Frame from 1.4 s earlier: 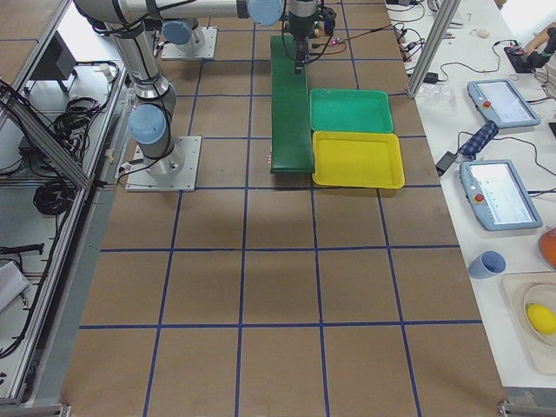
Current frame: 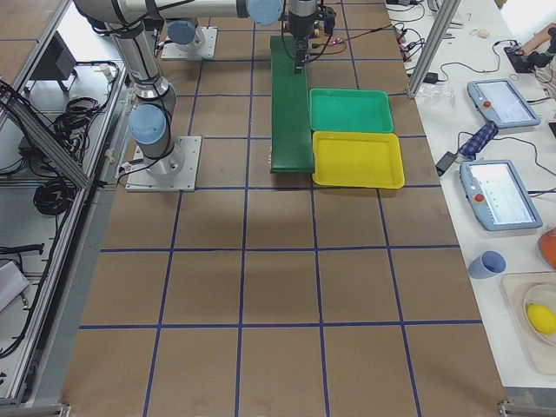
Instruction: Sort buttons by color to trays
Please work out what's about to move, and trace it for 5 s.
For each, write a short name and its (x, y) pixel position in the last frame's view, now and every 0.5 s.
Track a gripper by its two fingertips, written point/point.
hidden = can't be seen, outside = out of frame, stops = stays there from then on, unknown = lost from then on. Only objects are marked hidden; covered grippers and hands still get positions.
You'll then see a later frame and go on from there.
robot's left gripper: outside outside outside outside outside outside outside outside outside outside outside/(302, 0)

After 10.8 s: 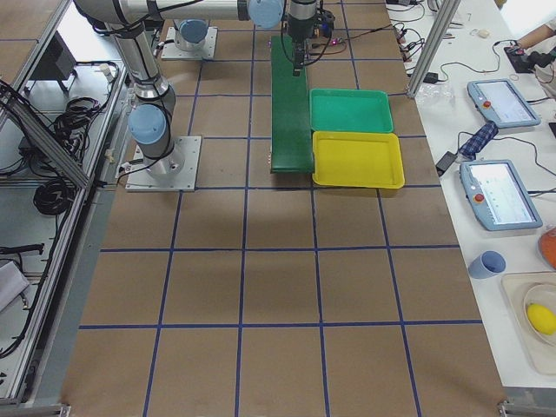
orange cylinder: hidden hidden hidden (288, 31) hidden hidden hidden hidden (287, 44) (287, 46) (287, 49)
robot's left gripper: outside (304, 5)/(303, 14) (290, 20)/(289, 29) (292, 28)/(291, 38) (291, 28)/(289, 38) (289, 29)/(287, 40) (288, 30)/(286, 41) (295, 13)/(294, 24) outside/(312, 6) outside/(329, 10) (332, 5)/(333, 15)
robot's right gripper: (295, 58)/(296, 75) (295, 57)/(296, 75) (295, 58)/(296, 75) (295, 57)/(295, 74) (295, 69)/(296, 86) (297, 80)/(301, 97) (293, 87)/(305, 103) (287, 103)/(305, 116) (281, 127)/(303, 139) (277, 139)/(301, 146) (281, 144)/(305, 146)

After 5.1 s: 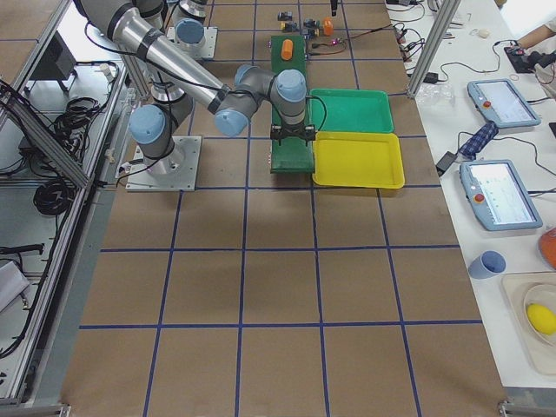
orange cylinder: (328, 26) (328, 26) (328, 26) (328, 26) (328, 26) (328, 26) (323, 21) (317, 14) (311, 7) hidden hidden
robot's left gripper: (332, 6)/(333, 16) (331, 14)/(332, 24) (331, 16)/(332, 25) (330, 17)/(331, 27) (329, 19)/(330, 29) (328, 21)/(329, 30) (327, 23)/(328, 32) (325, 20)/(326, 28) (316, 2)/(316, 11) (295, 14)/(295, 23) (290, 27)/(290, 36)
robot's right gripper: (282, 143)/(306, 144) (280, 136)/(304, 135) (277, 127)/(300, 125) (277, 127)/(301, 126) (278, 127)/(301, 126) (280, 126)/(303, 125) (280, 125)/(304, 124) (291, 121)/(316, 118) (301, 123)/(325, 120) (318, 135)/(342, 132) (296, 111)/(319, 113)

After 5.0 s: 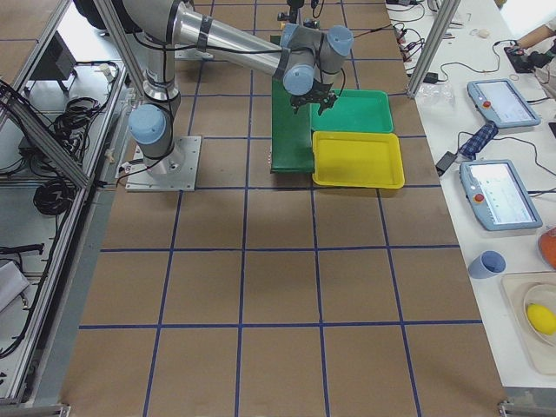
orange cylinder: hidden hidden (288, 86) hidden hidden (289, 96) (290, 97) (290, 100) (290, 104) (290, 108) (290, 111)
small black push button: hidden hidden hidden hidden (311, 33) (311, 33) hidden hidden hidden hidden (309, 19)
robot's left gripper: (290, 27)/(290, 36) (291, 31)/(290, 41) (292, 25)/(291, 34) outside/(300, 10) outside/(307, 9) (311, 12)/(312, 22) (311, 24)/(311, 33) (310, 30)/(311, 39) (308, 32)/(309, 37) (310, 21)/(311, 25) (305, 15)/(306, 19)
robot's right gripper: (296, 111)/(319, 113) (302, 100)/(326, 100) (299, 103)/(323, 105) (299, 110)/(322, 113) (296, 118)/(318, 120) (273, 111)/(297, 111) (264, 104)/(288, 104) (283, 105)/(307, 105) (288, 114)/(311, 112) (279, 114)/(302, 114) (277, 115)/(300, 117)

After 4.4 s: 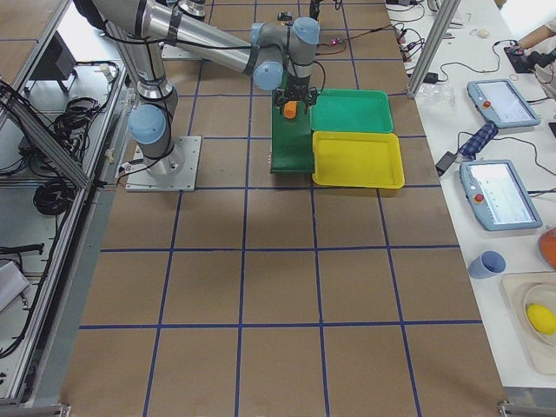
orange cylinder: (290, 108) (290, 111) (290, 114) (291, 118) (291, 121) (291, 125) (291, 128) (291, 132) (292, 136) (292, 139) (292, 143)
small black push button: hidden (309, 19) hidden hidden hidden hidden hidden hidden hidden (288, 49) hidden
robot's left gripper: (310, 24)/(311, 28) (307, 14)/(308, 19) (292, 26)/(292, 30) (291, 33)/(291, 38) (287, 36)/(287, 41) (287, 32)/(287, 40) (291, 20)/(290, 30) (292, 7)/(292, 18) (293, 1)/(293, 11) (293, 0)/(293, 11) (296, 9)/(296, 19)
robot's right gripper: (281, 114)/(304, 114) (276, 115)/(300, 117) (278, 112)/(301, 114) (280, 114)/(302, 116) (281, 121)/(304, 124) (281, 124)/(304, 127) (282, 126)/(305, 129) (284, 131)/(308, 134) (282, 135)/(306, 137) (279, 133)/(302, 135) (281, 122)/(304, 124)

